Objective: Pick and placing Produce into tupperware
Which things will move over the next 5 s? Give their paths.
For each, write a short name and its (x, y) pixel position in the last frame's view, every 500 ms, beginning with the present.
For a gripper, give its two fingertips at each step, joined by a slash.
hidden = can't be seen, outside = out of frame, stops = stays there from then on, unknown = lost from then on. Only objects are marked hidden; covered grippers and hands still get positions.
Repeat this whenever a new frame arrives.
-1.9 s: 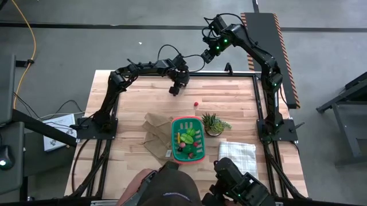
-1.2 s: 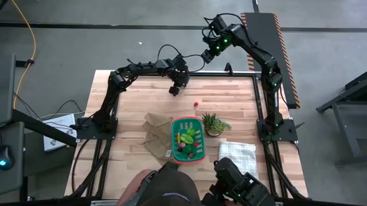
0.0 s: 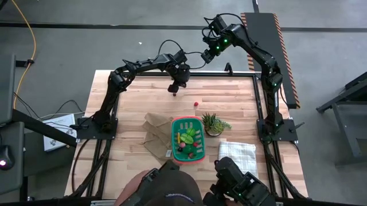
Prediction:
robot's left gripper: (186, 86)/(185, 87) (185, 87)/(184, 88) (185, 86)/(184, 88) (187, 82)/(186, 83) (185, 87)/(185, 89) (187, 95)/(186, 96) (187, 103)/(186, 104) (187, 115)/(187, 117) (186, 126)/(185, 128) (184, 132)/(183, 134) (187, 138)/(186, 140)
robot's right gripper: (204, 59)/(205, 57) (204, 54)/(206, 52) (218, 41)/(220, 39) (224, 38)/(226, 37) (225, 39)/(227, 37) (225, 40)/(228, 39) (224, 41)/(227, 39) (223, 41)/(225, 40) stops

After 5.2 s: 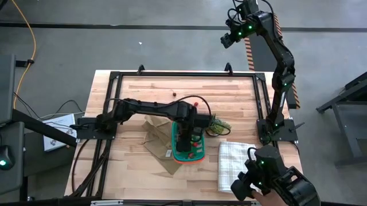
robot's left gripper: (186, 138)/(186, 140) (188, 122)/(188, 125) (181, 116)/(181, 118) (179, 105)/(179, 107) (181, 119)/(181, 121) (182, 128)/(182, 130) (184, 135)/(184, 137) (184, 141)/(183, 143) (185, 143)/(185, 144) stops

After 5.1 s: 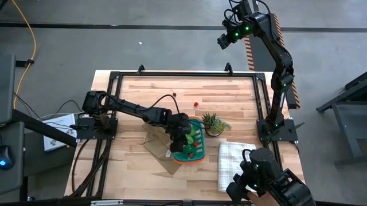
robot's left gripper: (187, 142)/(187, 144) (187, 141)/(187, 145) (196, 129)/(196, 132) (189, 108)/(190, 110) (171, 95)/(171, 96) (160, 80)/(161, 80) (153, 72)/(153, 72) (156, 84)/(156, 84) stops
robot's right gripper: (217, 43)/(220, 42) (217, 43)/(220, 42) (218, 44)/(220, 42) (217, 46)/(219, 44) (211, 49)/(213, 47) (203, 63)/(204, 61) (197, 76)/(198, 74) (195, 87)/(196, 84) (194, 93)/(195, 90) (195, 90)/(196, 88) (198, 92)/(200, 89)

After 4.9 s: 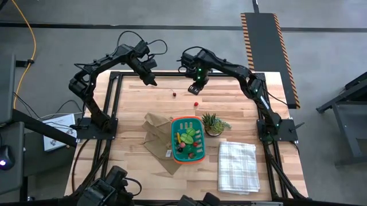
robot's right gripper: (198, 91)/(200, 89) (196, 96)/(198, 94) (196, 99)/(198, 97) (195, 100)/(197, 97) (194, 104)/(198, 100) stops

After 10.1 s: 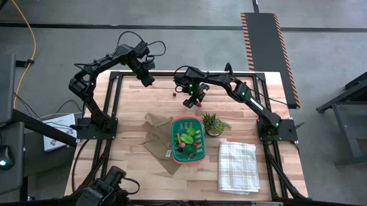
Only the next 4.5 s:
small red berry: (200, 105) (200, 105) (200, 105) (198, 103) (196, 100) (195, 98) hidden hidden hidden hidden
robot's right gripper: (197, 106)/(200, 103) (198, 106)/(200, 103) (198, 106)/(201, 103) (198, 106)/(200, 104) (195, 102)/(197, 100) (191, 96)/(192, 95) (184, 98)/(185, 96) (187, 121)/(187, 119) (188, 132)/(188, 130) (180, 135)/(181, 132)

